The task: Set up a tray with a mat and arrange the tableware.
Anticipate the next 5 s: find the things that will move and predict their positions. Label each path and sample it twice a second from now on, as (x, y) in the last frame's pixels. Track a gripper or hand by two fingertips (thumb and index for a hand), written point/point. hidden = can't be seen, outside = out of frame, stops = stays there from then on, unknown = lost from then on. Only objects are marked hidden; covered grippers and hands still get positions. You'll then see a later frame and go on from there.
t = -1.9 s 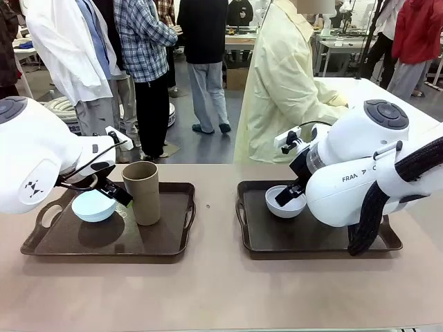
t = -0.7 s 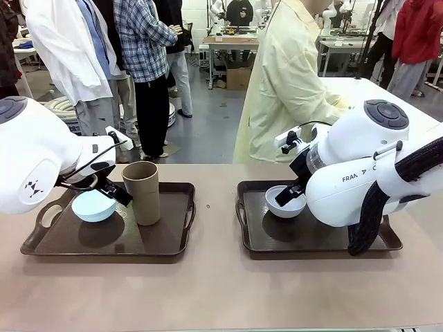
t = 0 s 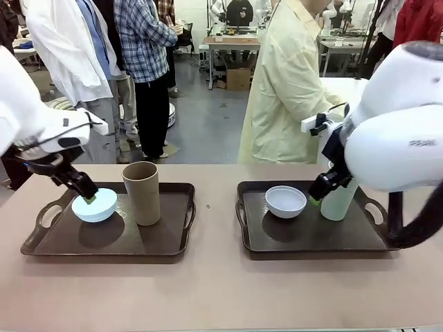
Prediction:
blue cloth mat: hidden (363, 89) (355, 99) (340, 107) (323, 114) (288, 120) (282, 127) (287, 135) (295, 141) (289, 140) (282, 139)
hand on the left: outside (372, 91)/(376, 95) (356, 98)/(359, 101) (333, 104)/(334, 108) (309, 110)/(310, 114) (267, 113)/(270, 118) (257, 118)/(261, 123) (259, 123)/(261, 129) (267, 126)/(268, 131) (261, 126)/(263, 131) (256, 125)/(258, 131)
hand on the right: outside (357, 79)/(361, 80) (352, 88)/(356, 90) (339, 96)/(344, 98) (326, 103)/(331, 105) (299, 108)/(304, 111) (298, 116)/(304, 119) (306, 124)/(312, 127) (316, 129)/(321, 132) (309, 127)/(315, 131) (302, 126)/(308, 130)
robot's left gripper: (92, 200)/(65, 183) (76, 181)/(49, 171) (43, 163)/(33, 171) (13, 162)/(12, 182) (16, 165)/(13, 186) stops
robot's right gripper: (342, 186)/(315, 202) (385, 191)/(353, 199) (428, 195)/(407, 182) outside/(431, 183) (439, 211)/(427, 193) stops

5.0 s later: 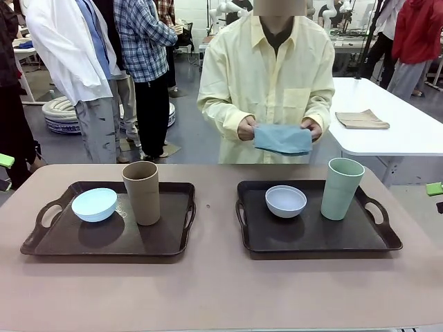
blue cloth mat: (282, 139) (272, 137) (284, 127) (299, 130) (298, 134) (288, 139) (287, 140) (288, 141) (284, 135) (293, 137) (293, 120)
hand on the left: (256, 125)/(258, 131) (246, 127)/(248, 132) (263, 134)/(261, 139) (281, 115)/(283, 126) (289, 109)/(292, 119) (291, 110)/(294, 116) (296, 107)/(297, 113) (293, 108)/(295, 114) (277, 106)/(279, 111) (237, 103)/(239, 109) (219, 96)/(221, 102)
hand on the right: (302, 126)/(308, 130) (291, 123)/(296, 126) (300, 103)/(307, 105) (301, 103)/(309, 103) (299, 103)/(304, 105) (296, 103)/(298, 109) (302, 102)/(304, 111) (297, 104)/(303, 110) (311, 103)/(316, 108) (342, 102)/(345, 107) (350, 97)/(351, 103)
robot's left gripper: (14, 166)/(11, 188) (14, 166)/(11, 188) (45, 132)/(34, 148) (113, 109)/(91, 120) (179, 132)/(154, 139) (178, 127)/(152, 135) (193, 139)/(165, 142) (232, 144)/(200, 145) (239, 145)/(207, 146) (243, 150)/(211, 151) (257, 162)/(224, 162)
robot's right gripper: (442, 210)/(430, 192) (442, 210)/(430, 192) (441, 187)/(430, 179) (419, 157)/(418, 167) (420, 169)/(437, 179) (421, 168)/(438, 178) (411, 157)/(425, 175) (388, 149)/(399, 170) (379, 148)/(390, 170) (371, 156)/(386, 177) (363, 177)/(379, 191)

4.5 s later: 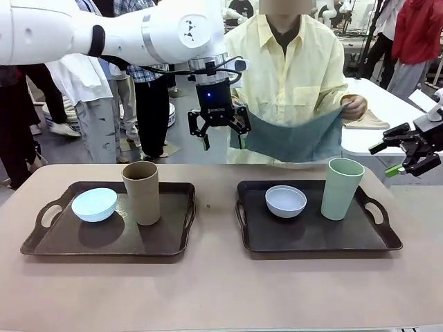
blue cloth mat: (293, 137) (293, 120) (290, 122) (286, 123) (282, 124) (282, 124) (281, 124) (280, 123) (283, 124) (282, 127) (279, 131)
hand on the left: (237, 103)/(239, 109) (219, 96)/(221, 102) (242, 88)/(242, 94) (264, 80)/(263, 86) (287, 73)/(284, 78) (286, 74)/(285, 80) (285, 75)/(285, 81) (284, 77)/(285, 82) (285, 78)/(284, 84) outside outside
hand on the right: (342, 102)/(345, 107) (350, 97)/(351, 103) (328, 90)/(329, 96) (307, 83)/(308, 89) (286, 76)/(287, 82) (287, 77)/(287, 83) (289, 78)/(287, 83) (290, 80)/(288, 84) (292, 82)/(289, 89) (296, 86)/(293, 93) (301, 90)/(298, 95)
robot's left gripper: (243, 150)/(211, 151) (257, 162)/(224, 162) (267, 174)/(235, 173) (272, 179)/(240, 176) (273, 187)/(242, 182) (280, 188)/(249, 184) (278, 194)/(249, 190) (273, 197)/(258, 196) (270, 203)/(262, 202) (269, 200)/(267, 200) (266, 201)/(265, 201)
robot's right gripper: (371, 156)/(386, 177) (363, 177)/(379, 191) (353, 177)/(367, 192) (343, 186)/(356, 201) (335, 185)/(348, 200) (329, 186)/(341, 201) (329, 186)/(341, 201) (328, 193)/(331, 197) (327, 190)/(334, 199) (327, 188)/(337, 201) (327, 188)/(337, 201)

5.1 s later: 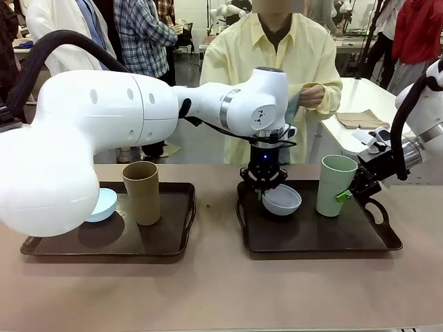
pale lavender bowl: (282, 199) (284, 162) (283, 131) (284, 123) (285, 125) stops
mint green cup: (336, 185) (352, 149) (369, 112) (379, 96) (380, 95) (380, 95) (380, 95) (380, 95) (380, 95) (380, 95) (377, 101)
blue cloth mat: (278, 131) (283, 131) (284, 110) (290, 121) (302, 158) (312, 196) (317, 224) (317, 231) (316, 228) stops
hand on the left: outside (230, 88)/(229, 95) (225, 57)/(223, 67) (230, 68)/(226, 81) (239, 123)/(238, 137) (249, 186)/(246, 199) (246, 200)/(239, 212) (241, 182)/(233, 190) (238, 167)/(233, 173) (231, 152)/(228, 158) outside
hand on the right: (302, 91)/(299, 95) (330, 84)/(328, 91) (349, 53)/(346, 61) (357, 72)/(355, 80) (383, 133)/(383, 141) (416, 192)/(416, 202) (395, 199)/(406, 215) (362, 181)/(376, 192) (349, 168)/(355, 172) (332, 149)/(332, 155) outside
robot's left gripper: (265, 200)/(264, 200) (265, 157)/(264, 157) (264, 127)/(263, 127) (263, 126)/(261, 126) (263, 127)/(262, 127) stops
robot's right gripper: (328, 187)/(338, 200) (345, 142)/(357, 159) (363, 99)/(378, 118) (364, 99)/(379, 118) (364, 98)/(379, 117) (364, 98)/(379, 117) (364, 98)/(379, 117) (364, 98)/(379, 117) (364, 98)/(379, 117) (364, 98)/(379, 117) (360, 108)/(375, 126)

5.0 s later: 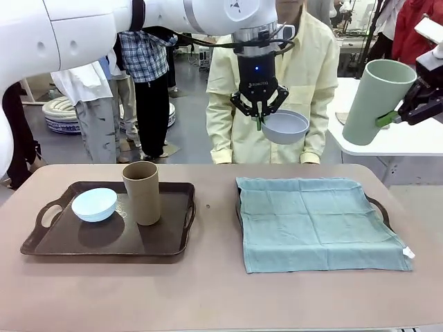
pale lavender bowl: (285, 127) (284, 159) (282, 175) (281, 183) (281, 185) (287, 193) (287, 199) (285, 203) stops
mint green cup: (377, 101) (363, 141) (359, 160) (356, 171) (355, 174) (346, 188) (341, 194) stops
beige cloth mat: (362, 120) (362, 120) (362, 120) (362, 120) (362, 120) (362, 120) (362, 120) (362, 120) (362, 120) (359, 117) (348, 115)
hand on the left: outside outside outside outside outside (328, 134)/(331, 138) (353, 127)/(353, 131) (364, 124)/(367, 128) (366, 122)/(369, 127) (361, 120)/(364, 124) (346, 114)/(349, 119)
hand on the right: outside outside outside outside (313, 127)/(314, 132) (337, 101)/(339, 104) (345, 95)/(347, 98) (345, 104)/(347, 107) (354, 109)/(359, 110) (349, 104)/(354, 107) (341, 101)/(346, 103)
robot's left gripper: (264, 130)/(262, 130) (264, 158)/(263, 158) (264, 177)/(263, 177) (262, 187)/(261, 187) (263, 188)/(261, 188) (269, 195)/(268, 195) (270, 201)/(268, 201) (279, 203)/(258, 203) (273, 206)/(257, 206) (275, 194)/(249, 194) (268, 172)/(238, 172)
robot's right gripper: (360, 108)/(375, 126) (349, 142)/(364, 159) (346, 161)/(361, 178) (343, 173)/(358, 190) (343, 173)/(358, 191) (335, 189)/(350, 205) (330, 194)/(344, 211) (329, 194)/(344, 212) (336, 195)/(351, 213) (362, 185)/(375, 202) (396, 167)/(392, 176)

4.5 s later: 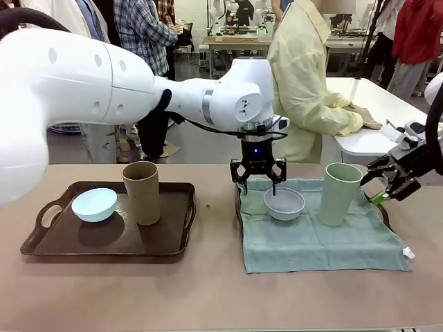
beige cloth mat: (359, 117) (348, 115) (337, 113) (308, 116) (264, 121) (216, 121) (168, 122) (157, 127) (146, 132) (134, 138) (138, 140)
hand on the left: (361, 120)/(364, 124) (346, 114)/(349, 119) (331, 108)/(333, 113) (294, 108)/(296, 113) (246, 110)/(247, 114) (203, 107)/(202, 110) (161, 104)/(157, 106) (144, 109)/(140, 112) (126, 114)/(122, 119) (109, 119)/(105, 125) (109, 122)/(107, 128)
hand on the right: (349, 104)/(354, 107) (341, 101)/(346, 103) (334, 98)/(339, 100) (311, 101)/(316, 103) (274, 108)/(279, 110) (232, 116)/(233, 119) (190, 124)/(188, 128) (180, 124)/(181, 129) (170, 125)/(174, 131) (161, 126)/(167, 132) (164, 126)/(171, 131)
robot's left gripper: (275, 194)/(249, 194) (268, 172)/(238, 172) (244, 148)/(213, 147) (238, 135)/(205, 133) (238, 140)/(206, 137) (239, 138)/(206, 136) (239, 138)/(206, 136) (196, 120)/(163, 124) (110, 103)/(80, 120) (58, 114)/(42, 143) (26, 120)/(14, 153)
robot's right gripper: (362, 185)/(375, 202) (396, 167)/(392, 176) (403, 152)/(382, 159) (430, 129)/(396, 141) (428, 132)/(395, 144) (427, 132)/(394, 144) (427, 132)/(394, 144) (429, 142)/(397, 145) outside outside outside

